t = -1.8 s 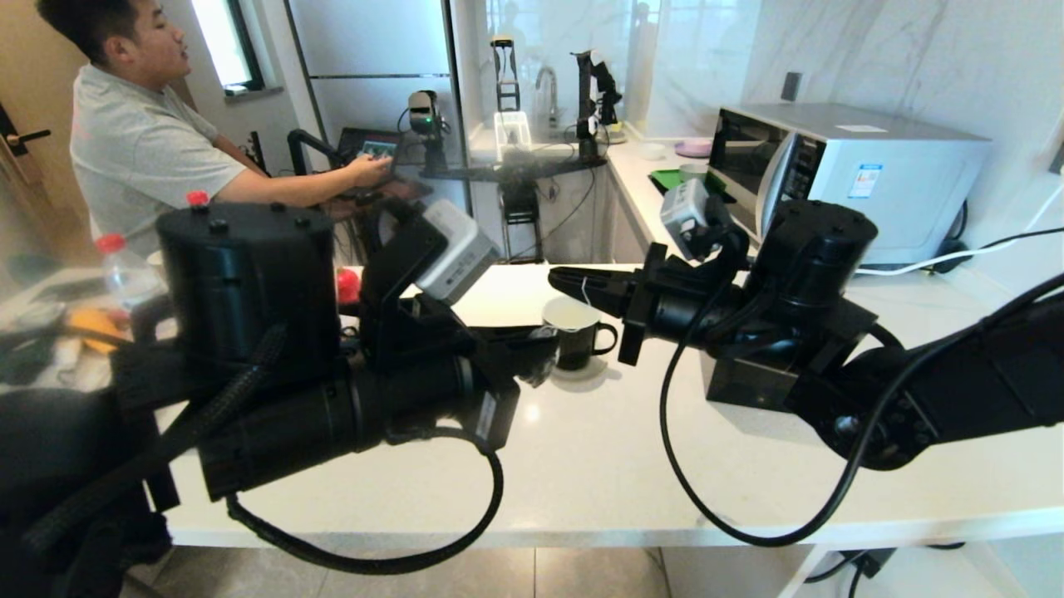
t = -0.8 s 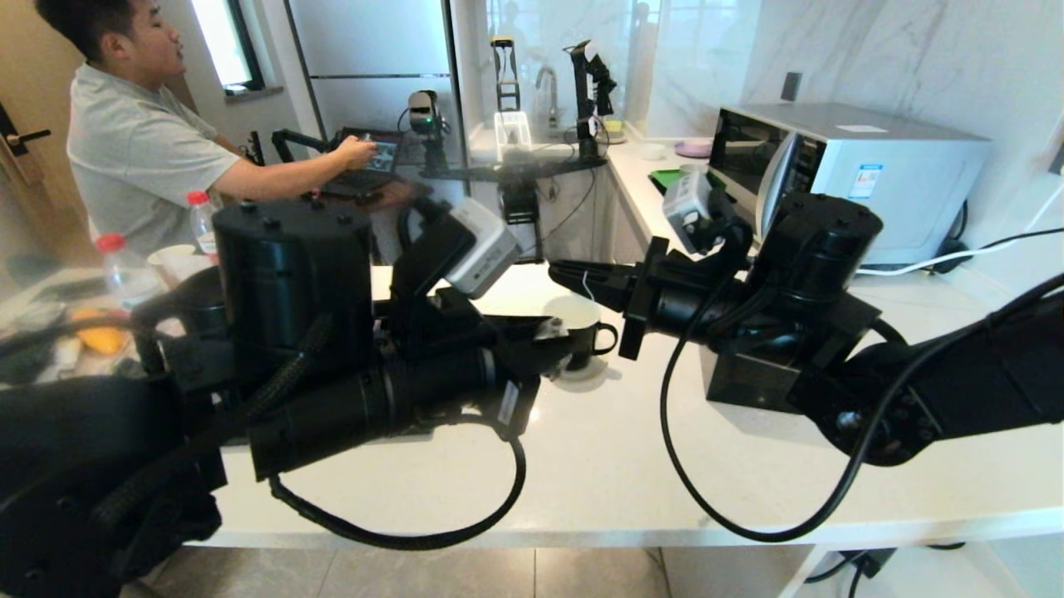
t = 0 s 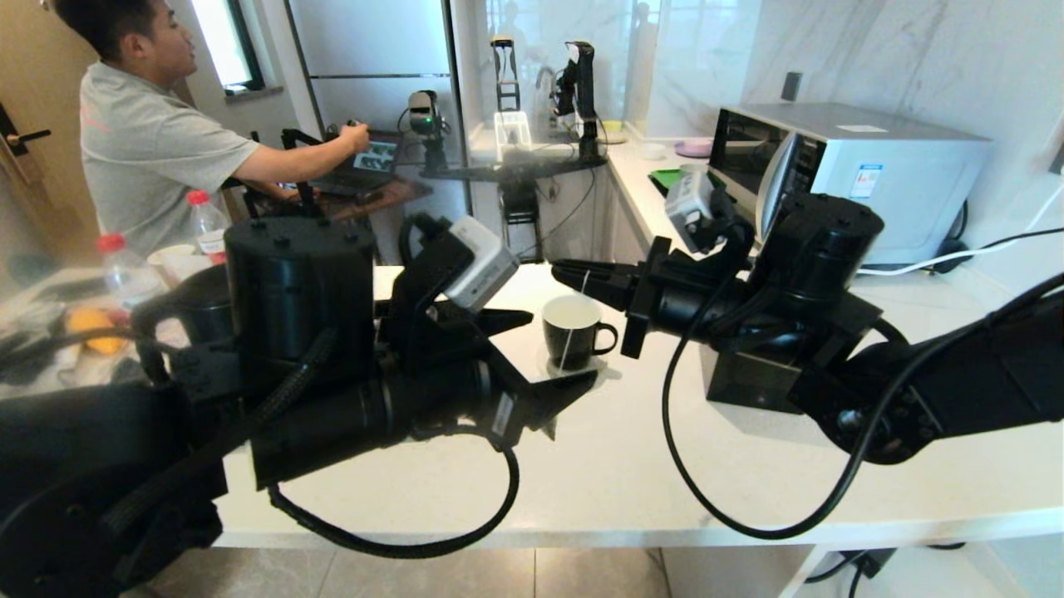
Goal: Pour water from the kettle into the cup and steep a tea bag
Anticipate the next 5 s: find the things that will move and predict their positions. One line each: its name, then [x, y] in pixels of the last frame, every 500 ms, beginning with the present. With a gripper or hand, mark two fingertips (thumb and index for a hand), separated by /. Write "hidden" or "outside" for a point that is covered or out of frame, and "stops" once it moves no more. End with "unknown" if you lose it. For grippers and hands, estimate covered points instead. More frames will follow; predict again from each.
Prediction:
tea bag: [544, 415] [595, 371] [610, 347] [608, 358] [629, 337] [630, 338] [631, 338] [630, 340] [618, 345] [633, 308] [604, 293]
hand on the right: [351, 125]/[366, 128] [354, 124]/[369, 126] [352, 121]/[367, 125] [351, 120]/[366, 123] [351, 120]/[366, 123] [352, 121]/[367, 124] [353, 122]/[368, 124] [355, 124]/[370, 125] [357, 128]/[373, 130] [355, 115]/[371, 116] [362, 99]/[379, 103]
robot's left gripper: [531, 308]/[598, 362] [511, 317]/[546, 343] [442, 304]/[444, 305] [400, 301]/[402, 302] [290, 338]/[292, 338] [193, 397]/[196, 397] [152, 519]/[155, 519] outside outside outside outside
robot's right gripper: [557, 268]/[558, 267] [561, 267]/[562, 265] [575, 255]/[576, 254] [598, 246]/[599, 245] [608, 233]/[609, 232] [608, 233]/[609, 232] [610, 233]/[611, 232] [612, 235]/[613, 234] [608, 236]/[609, 235] [619, 209]/[620, 208] [606, 177]/[607, 176]

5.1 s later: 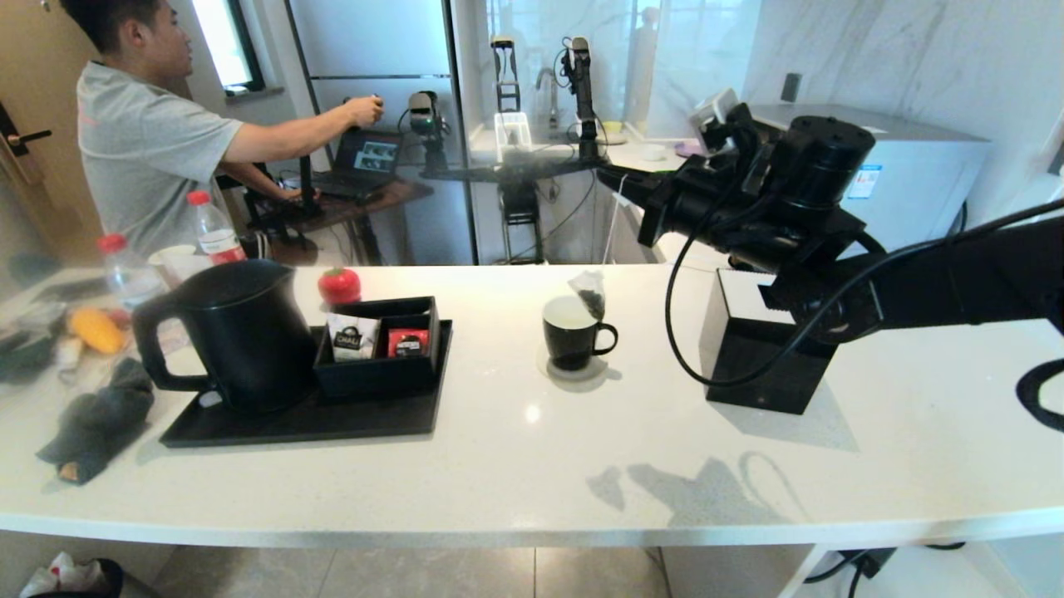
tea bag: [588, 296] [595, 273] [598, 274] [583, 304] [578, 320] [579, 320] [583, 311] [582, 306] [575, 311] [574, 319] hidden
hand on the right: [366, 96]/[382, 101] [378, 105]/[393, 108] [384, 108]/[399, 115] [388, 109]/[403, 116] [390, 111]/[405, 117] [390, 111]/[405, 117] [390, 109]/[405, 115] [386, 107]/[402, 112] [367, 104]/[384, 109] [345, 118]/[363, 122] [342, 141]/[360, 144]
robot's right gripper: [602, 171]/[603, 170] [588, 178]/[589, 178] [576, 197]/[578, 196] [568, 217]/[569, 216] [566, 228]/[567, 227] [566, 221]/[567, 220] [569, 202]/[569, 202] [566, 214]/[567, 213] [565, 231]/[565, 231] [564, 253]/[564, 253] [565, 244]/[566, 244]

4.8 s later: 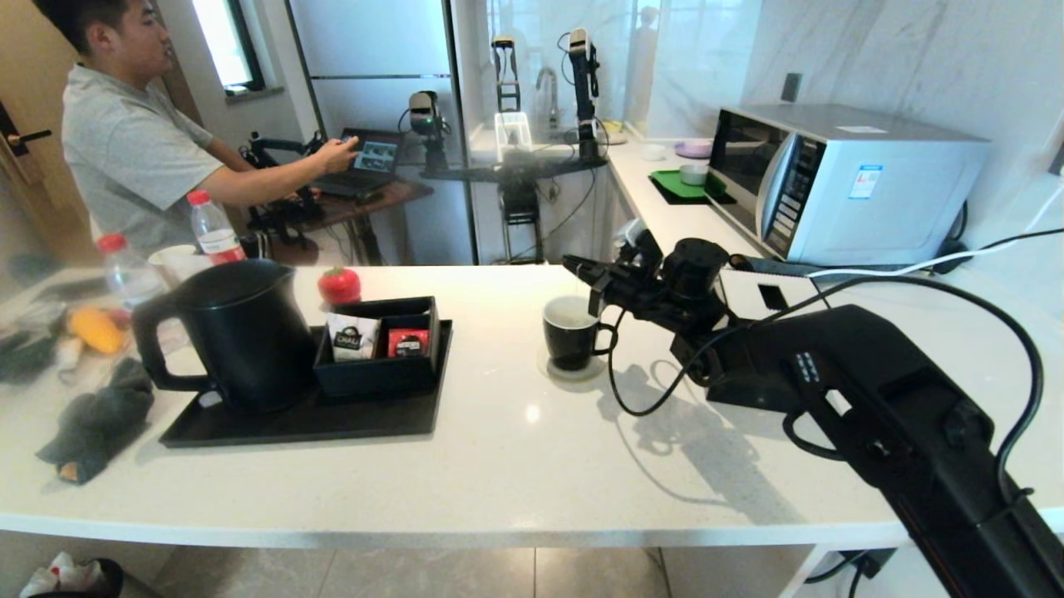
tea bag: hidden hidden [584, 305] [576, 326] [575, 329] [599, 277] [600, 279] [596, 290] [582, 312] hidden [577, 309]
hand on the right: [339, 140]/[357, 143] [346, 144]/[364, 145] [353, 148]/[369, 146] [354, 146]/[371, 146] [364, 149]/[381, 151] [364, 149]/[381, 151] [354, 146]/[371, 149] [345, 139]/[362, 144] [339, 128]/[355, 133] [337, 121]/[355, 126] [336, 115]/[355, 120]
robot's right gripper: [563, 257]/[564, 256] [570, 211]/[571, 210] [572, 212]/[573, 211] [570, 241]/[571, 240] [573, 246]/[574, 245] [587, 179]/[588, 178] [588, 170]/[589, 169] [582, 195]/[583, 194] [574, 223]/[575, 222] [571, 252]/[572, 251] [573, 237]/[573, 236]

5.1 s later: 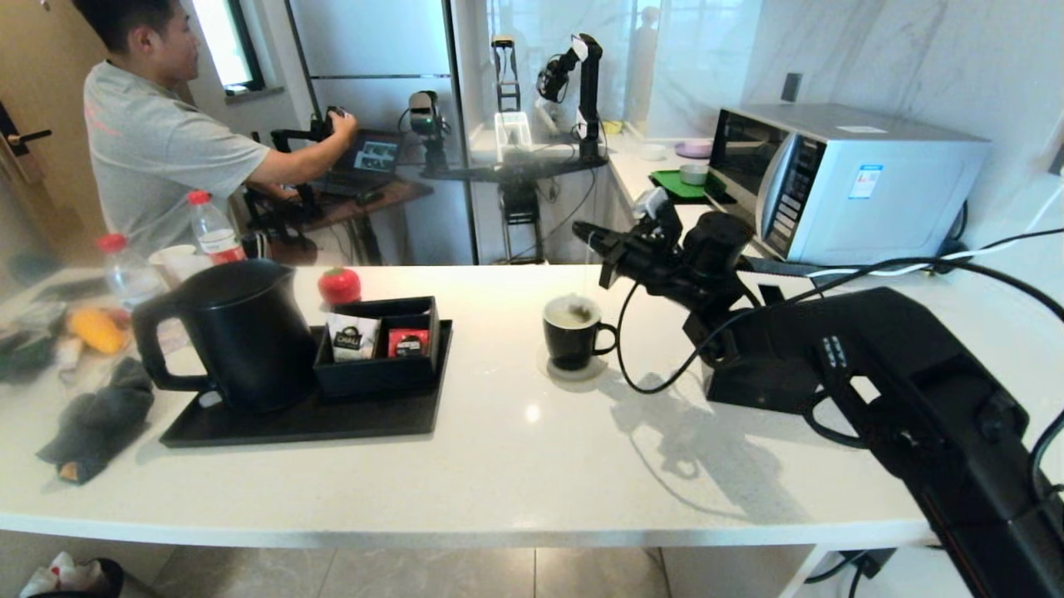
tea bag: [577, 309] [588, 285] [580, 294] [577, 315] [596, 307] [651, 277] [728, 228] [768, 196] [747, 215] [775, 269] [791, 311]
robot's right gripper: [575, 223]/[576, 222] [585, 179]/[585, 178] [572, 189]/[573, 188] [575, 232]/[576, 232] [609, 221]/[610, 220] [641, 191]/[642, 190] [718, 119]/[719, 118] [773, 67]/[775, 66] [775, 90]/[777, 89] [783, 158]/[784, 157] [797, 199]/[799, 198]

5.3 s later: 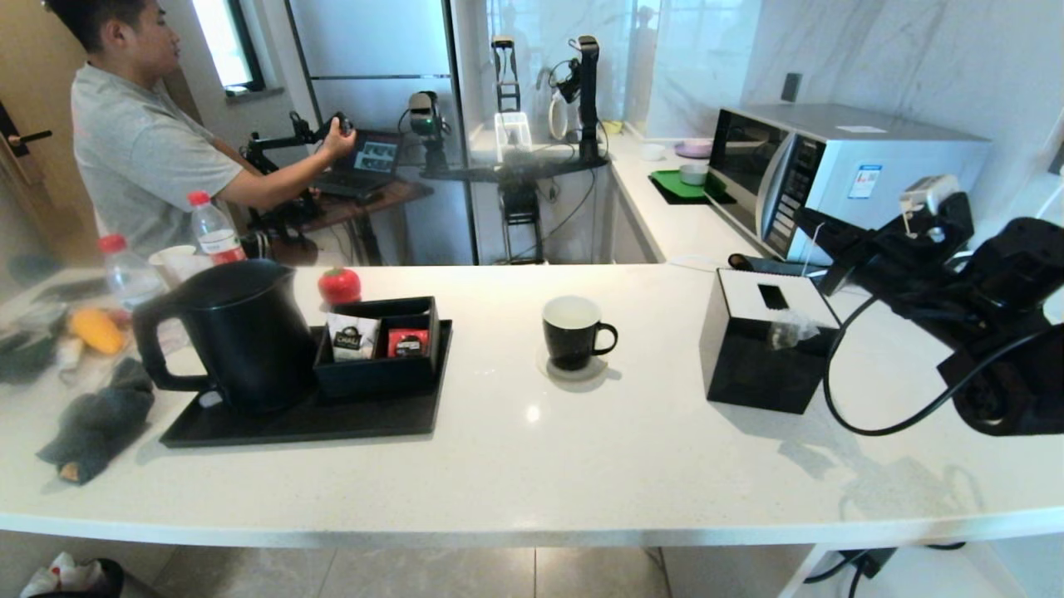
tea bag: [791, 331] [777, 279] [785, 286] [794, 298] [801, 307] hidden hidden hidden hidden hidden hidden
hand on the right: [336, 120]/[354, 131] [327, 96]/[345, 106] [330, 107]/[347, 116] [334, 121]/[350, 129] [338, 133]/[353, 140] [342, 137]/[358, 142] [347, 139]/[363, 144] [347, 137]/[362, 144] [342, 132]/[358, 139] [338, 125]/[354, 130] [346, 123]/[363, 130]
robot's right gripper: [799, 214]/[800, 214] [797, 176]/[798, 175] [788, 182]/[789, 182] [785, 204]/[786, 204] [777, 229]/[778, 228] [775, 247]/[776, 247] [769, 250]/[783, 243] [779, 258]/[820, 235] [802, 250]/[856, 220] [833, 252]/[895, 220] [839, 267]/[900, 234]

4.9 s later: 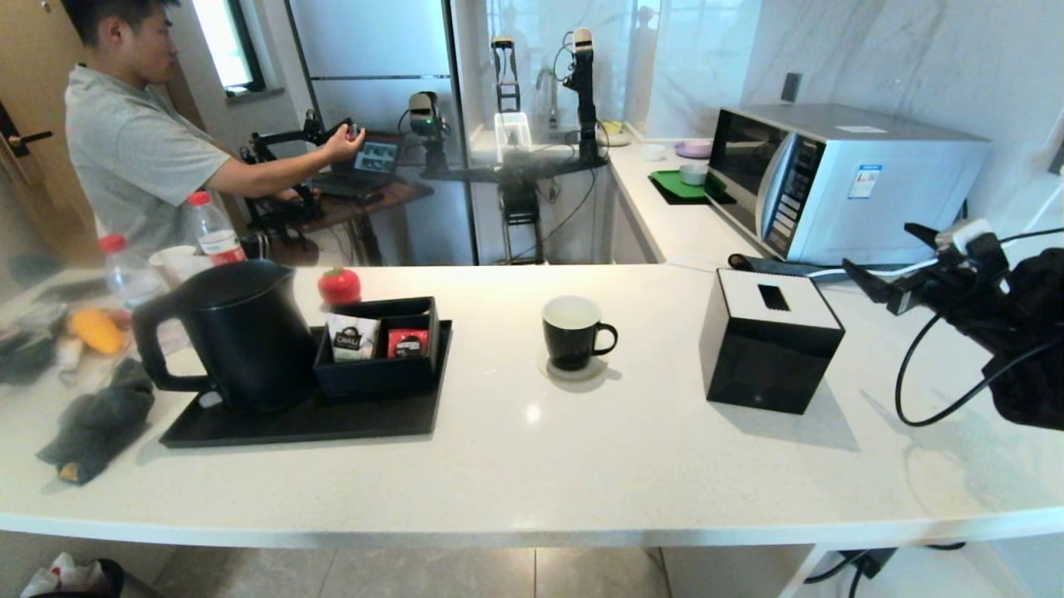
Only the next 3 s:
hand on the right: [346, 125]/[362, 131] [348, 118]/[364, 125] [350, 112]/[367, 119] [355, 112]/[372, 119] [363, 116]/[379, 125] [371, 120]/[386, 130] [371, 119]/[387, 130]
robot's right gripper: [842, 262]/[906, 230] [837, 265]/[894, 229] [915, 197]/[930, 192] [1000, 326]/[1002, 326] outside outside outside

